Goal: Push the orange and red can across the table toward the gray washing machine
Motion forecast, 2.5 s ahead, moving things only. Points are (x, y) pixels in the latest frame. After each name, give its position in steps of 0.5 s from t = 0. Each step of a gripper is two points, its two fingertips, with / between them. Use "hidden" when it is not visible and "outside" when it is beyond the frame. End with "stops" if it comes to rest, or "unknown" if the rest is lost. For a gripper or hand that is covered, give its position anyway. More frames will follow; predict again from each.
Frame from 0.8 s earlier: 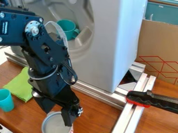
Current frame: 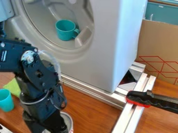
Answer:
orange and red can: (58, 130) (59, 130) (62, 126) (74, 112) (79, 103) (79, 103)
black robot gripper: (38, 132)/(56, 132) (30, 132)/(49, 132) (35, 132)/(53, 132) (50, 116)/(64, 128) (54, 104)/(68, 115) (26, 104)/(45, 118)

